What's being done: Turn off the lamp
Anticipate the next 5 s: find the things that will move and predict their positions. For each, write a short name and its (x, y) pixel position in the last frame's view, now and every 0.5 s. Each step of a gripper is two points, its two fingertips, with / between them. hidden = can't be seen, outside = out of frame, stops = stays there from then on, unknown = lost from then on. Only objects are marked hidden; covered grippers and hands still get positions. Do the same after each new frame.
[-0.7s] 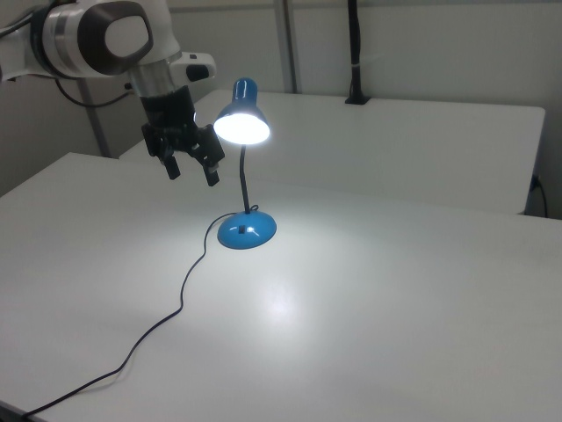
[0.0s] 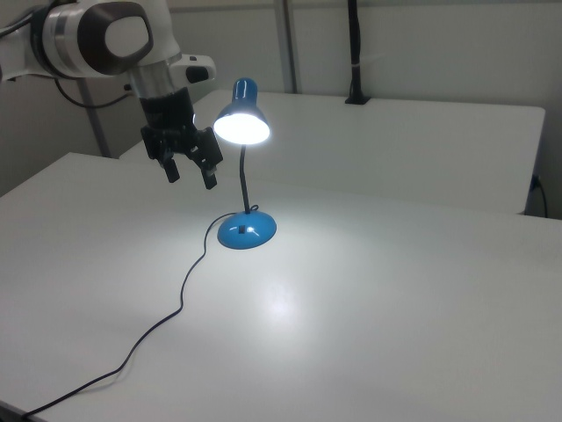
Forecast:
gripper: (212, 186)/(177, 180) (203, 190)/(191, 188) (201, 190)/(198, 190) (205, 199)/(205, 199) (221, 215)/(220, 215) (231, 226)/(231, 226) (240, 225)/(239, 225) (242, 228)/(241, 228) (243, 230)/(242, 230) (239, 241)/(239, 241) (218, 242)/(216, 242)

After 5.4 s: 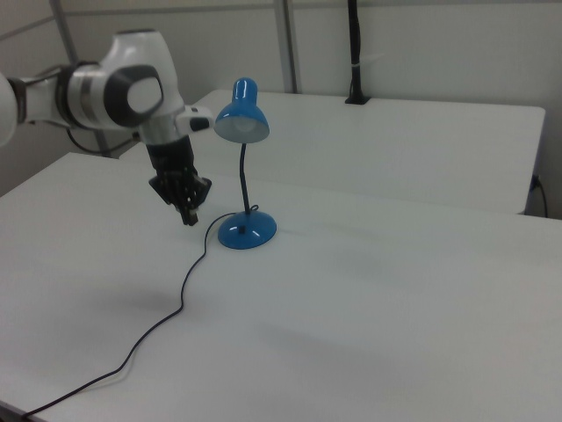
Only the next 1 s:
gripper: (196, 225)/(191, 224) (190, 191)/(159, 188) (202, 184)/(167, 180)

